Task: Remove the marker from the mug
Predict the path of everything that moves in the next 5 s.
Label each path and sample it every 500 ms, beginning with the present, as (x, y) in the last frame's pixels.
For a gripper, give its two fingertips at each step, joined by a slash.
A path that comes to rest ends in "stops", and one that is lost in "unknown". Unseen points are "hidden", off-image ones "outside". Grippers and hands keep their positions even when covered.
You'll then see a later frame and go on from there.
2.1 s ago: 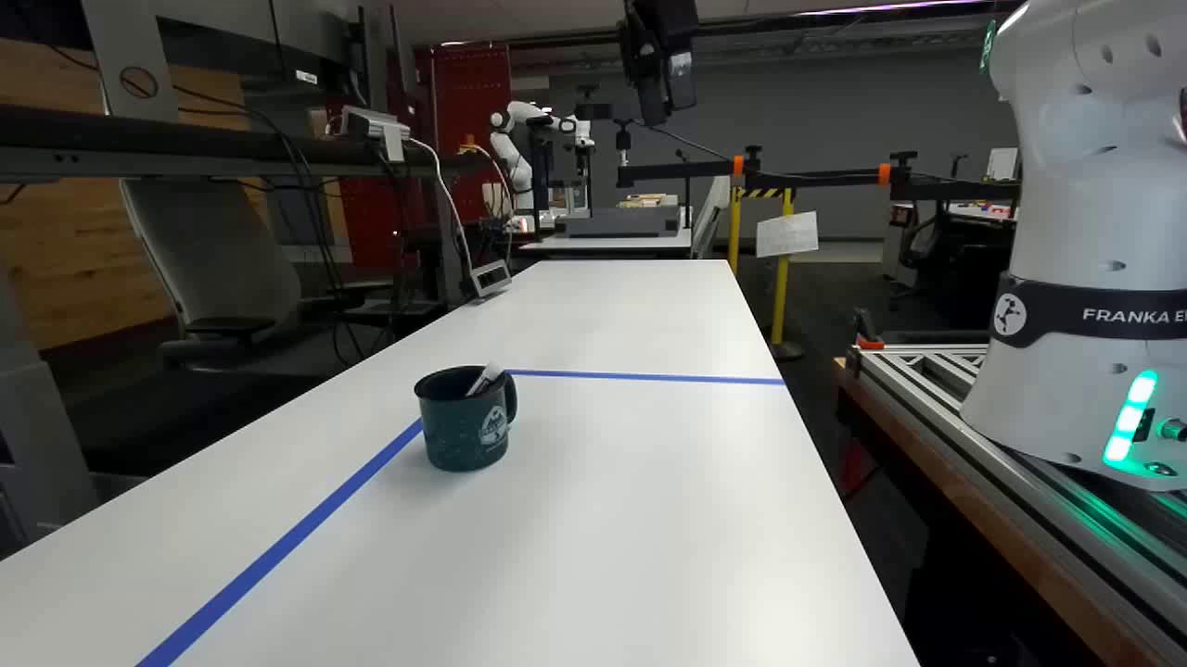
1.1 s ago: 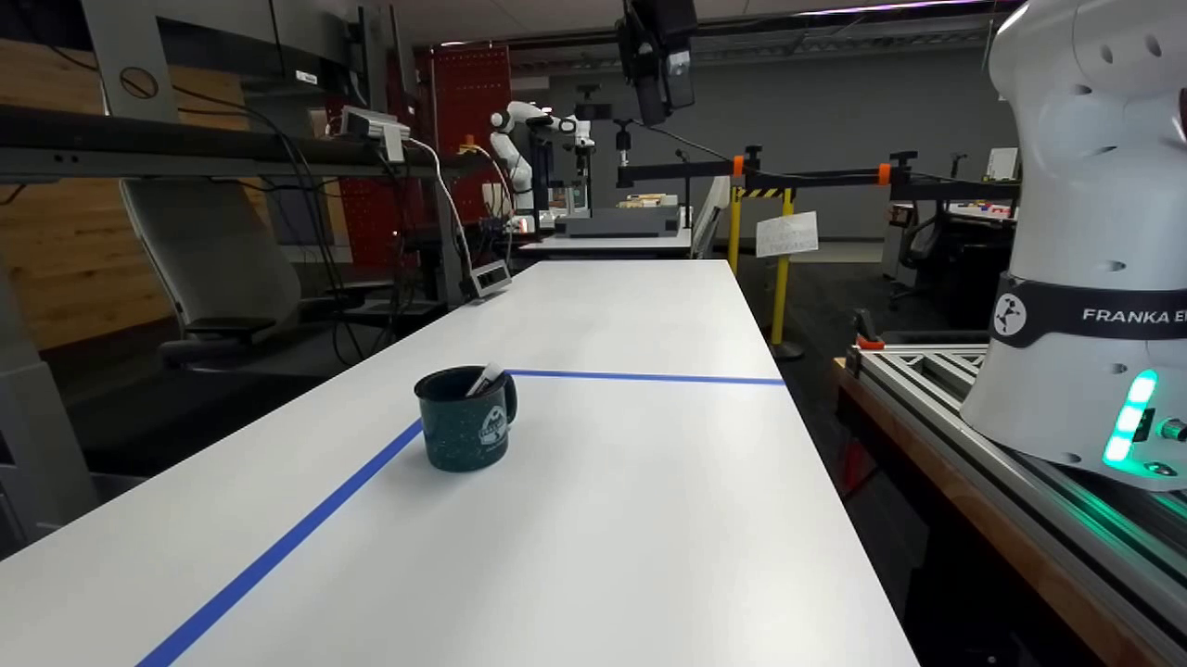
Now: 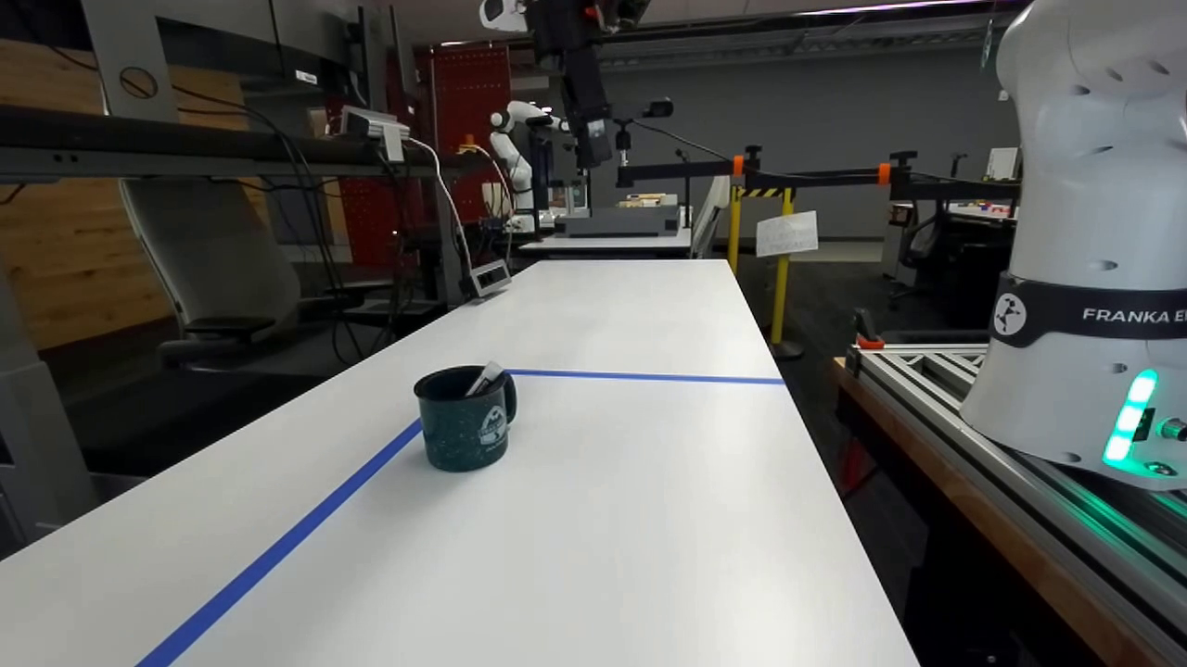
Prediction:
gripper: (592, 169)/(601, 163) (527, 187)/(543, 184) (512, 200)/(530, 198) (487, 229)/(511, 230) (479, 274)/(501, 278) (465, 297)/(479, 306) (442, 321)/(455, 330) (444, 350)/(454, 359) (465, 371)/(471, 378) (477, 375)/(480, 382) (482, 365)/(483, 371)

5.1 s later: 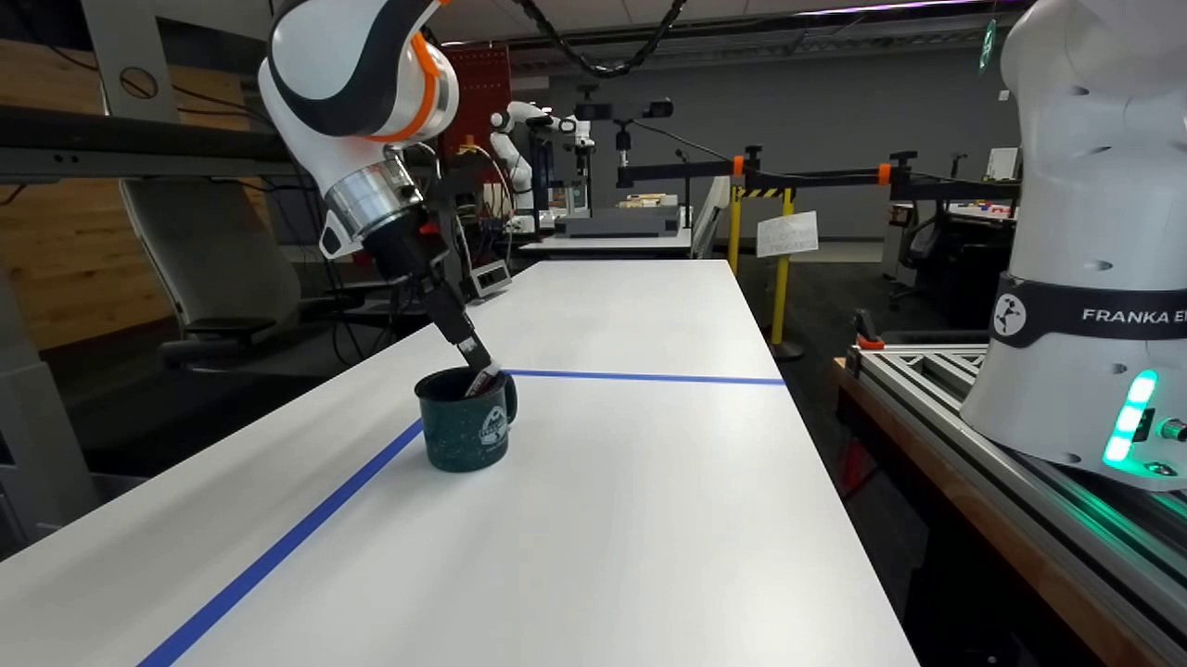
brown Expo marker: (466, 402) (466, 400) (466, 400) (466, 400) (466, 400) (466, 400) (466, 400) (466, 400) (464, 402) (458, 379) (451, 348)
gripper: (483, 363)/(483, 368) (493, 348)/(493, 353) (507, 340)/(509, 347) (504, 333)/(509, 343) (487, 339)/(493, 350) (473, 341)/(480, 357) (470, 351)/(475, 364) (474, 365)/(479, 376) (484, 378)/(488, 386) (482, 370)/(485, 375) (477, 315)/(481, 319)

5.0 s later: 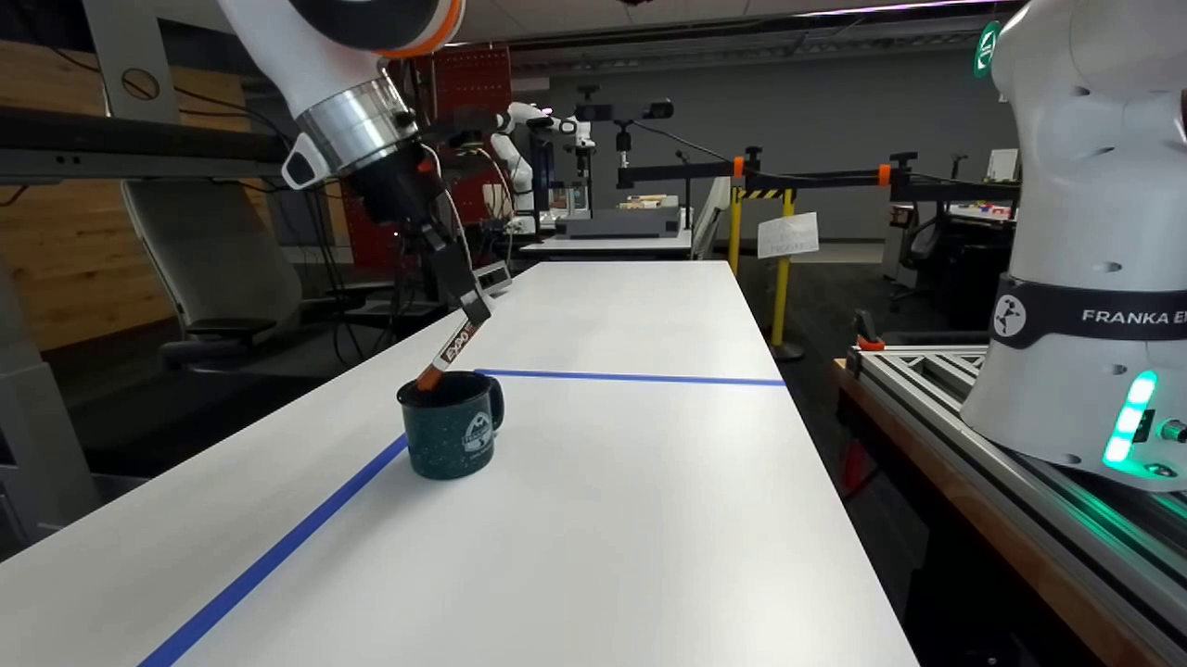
brown Expo marker: (451, 348) (435, 346) (423, 396) (427, 403) (399, 413) (388, 465) (381, 497) (381, 520) (384, 529) (382, 525) (377, 520)
gripper: (477, 315)/(481, 319) (461, 306)/(467, 311) (450, 364)/(456, 370) (456, 365)/(463, 371) (431, 377)/(437, 384) (417, 429)/(423, 437) (410, 464)/(417, 473) (415, 484)/(423, 492) (397, 454)/(427, 477) (388, 368)/(425, 389) (402, 332)/(423, 349)

